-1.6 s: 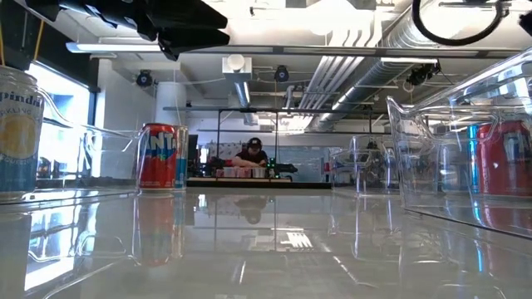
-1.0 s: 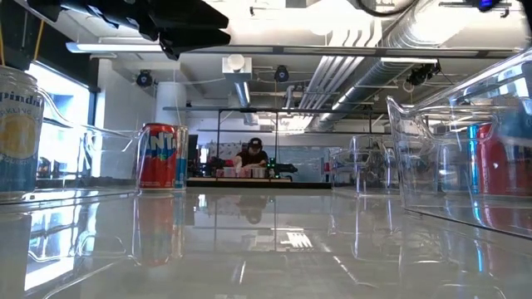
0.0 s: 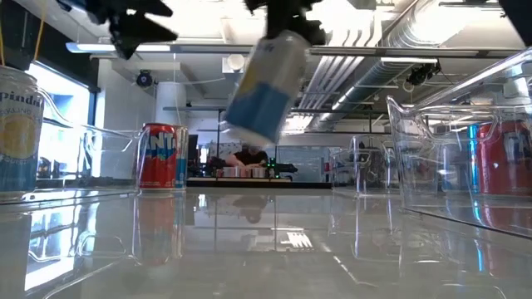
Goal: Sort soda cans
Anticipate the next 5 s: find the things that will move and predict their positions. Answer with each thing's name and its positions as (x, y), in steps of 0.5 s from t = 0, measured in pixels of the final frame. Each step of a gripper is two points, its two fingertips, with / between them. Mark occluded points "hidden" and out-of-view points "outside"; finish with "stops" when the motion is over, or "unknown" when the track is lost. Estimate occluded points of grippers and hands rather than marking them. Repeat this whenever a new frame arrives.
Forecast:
white and blue Spindrift can: (268, 88) (249, 107) (230, 126) (211, 145) (210, 145) (211, 145) (213, 145) (222, 136) (190, 93) (112, 77) (71, 108)
robot's left gripper: (177, 37)/(173, 16) (174, 50)/(171, 31) (174, 53)/(172, 34) (174, 52)/(172, 33) (172, 26)/(158, 5) (219, 43)/(187, 20) (234, 119)/(197, 111) (234, 120)/(213, 106) (206, 54)/(199, 36) (103, 69)/(104, 61) (64, 104)/(68, 99)
robot's right gripper: (276, 39)/(289, 66) (285, 85)/(294, 109) (260, 80)/(269, 109) (249, 63)/(256, 91) outside/(294, 20) outside outside outside outside outside outside

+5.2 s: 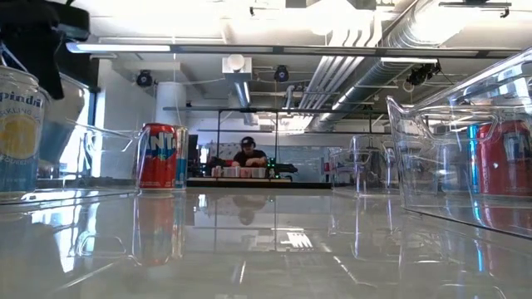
white and blue Spindrift can: (55, 120) (42, 123) (30, 126) (26, 132) (21, 135) (15, 137) (13, 138) (11, 138) (10, 139) (15, 139) (20, 140)
robot's left gripper: (57, 104)/(61, 97) (45, 106)/(46, 96) (33, 112)/(32, 102) (29, 112)/(23, 97) (33, 111)/(22, 95) (21, 121)/outside (16, 117)/outside (9, 118)/outside outside outside (27, 111)/outside

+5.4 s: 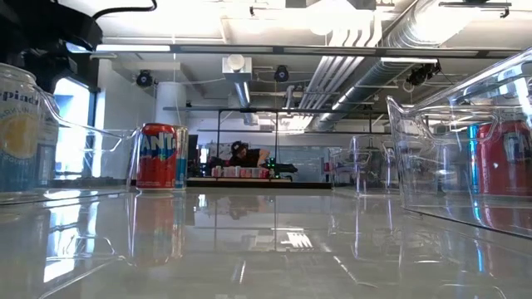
robot's left gripper: (42, 115)/(7, 105) (4, 111)/outside outside outside (95, 49)/(91, 21) (171, 8)/outside outside outside outside outside outside
robot's right gripper: outside outside outside outside outside outside/(398, 16) (438, 92)/(462, 89) (451, 113)/(469, 107) (437, 118)/(460, 112) (442, 134)/(465, 123) (449, 145)/(468, 134)

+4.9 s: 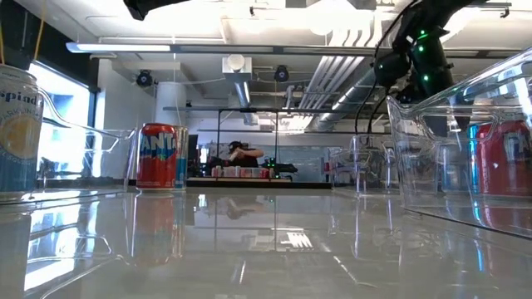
white and blue Spindrift can: (455, 162) (455, 162) (455, 160) (433, 106) (376, 115) (319, 124) (278, 143) (268, 145) (261, 145) stops
robot's left gripper: outside outside outside outside outside (194, 3)/outside (190, 18)/outside (190, 23)/outside (189, 4)/outside outside (284, 94)/(245, 85)
robot's right gripper: (447, 141)/(468, 131) (451, 155)/(468, 145) (453, 155)/(468, 146) (427, 100)/(446, 91) (367, 24)/(384, 33) (287, 12)/(300, 45) (287, 111)/(300, 120) (270, 105)/(288, 119) (302, 25)/(305, 41) (400, 8)/(404, 41) outside/(395, 34)

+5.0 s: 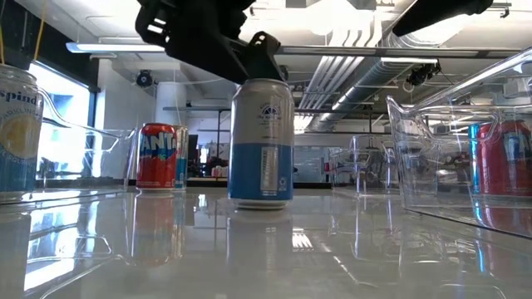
white and blue Spindrift can: (261, 145) (262, 145) (263, 145) (263, 145) (185, 108) (111, 86) (75, 119) (65, 134) (62, 143) stops
robot's left gripper: (284, 94)/(245, 85) (291, 81)/(254, 73) (286, 104)/(258, 100) (280, 122)/(270, 111) (207, 61)/(223, 53) (114, 70)/(131, 61) (87, 109)/(104, 100) (73, 115)/(87, 104) (66, 110)/(77, 94) (87, 85)/(93, 65) (145, 52)/(145, 24)
robot's right gripper: outside/(395, 34) outside/(393, 32) outside/(392, 30) outside/(391, 30) outside/(390, 29) outside/(385, 24) outside/(385, 24) outside/(382, 26) outside/(382, 26) outside/(381, 24) outside/(467, 31)

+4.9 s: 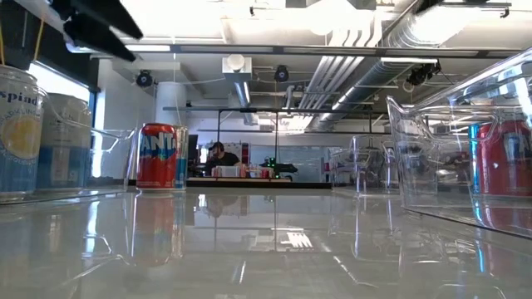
red Fanta can: (157, 158) (157, 158) (157, 158) (157, 158) (161, 157) (215, 134) (279, 137) (279, 148) (277, 153) stops
robot's left gripper: (137, 58)/(143, 37) (143, 73)/(152, 61) (146, 95)/(149, 89) (152, 126)/(158, 127) (154, 142)/(158, 144) (196, 128)/(202, 121) (264, 123)/(273, 117) (277, 130)/(284, 123) (229, 104)/(233, 101) (191, 113)/(200, 104) (198, 107)/(208, 96)
robot's right gripper: outside/(416, 17) (526, 5)/outside (489, 5)/(510, 34) outside/(495, 29) outside/(483, 23) outside/(457, 21) (413, 16)/(439, 38) (396, 24)/(420, 48) (290, 44)/(303, 68) (268, 78)/(273, 98) (264, 110)/(270, 124)

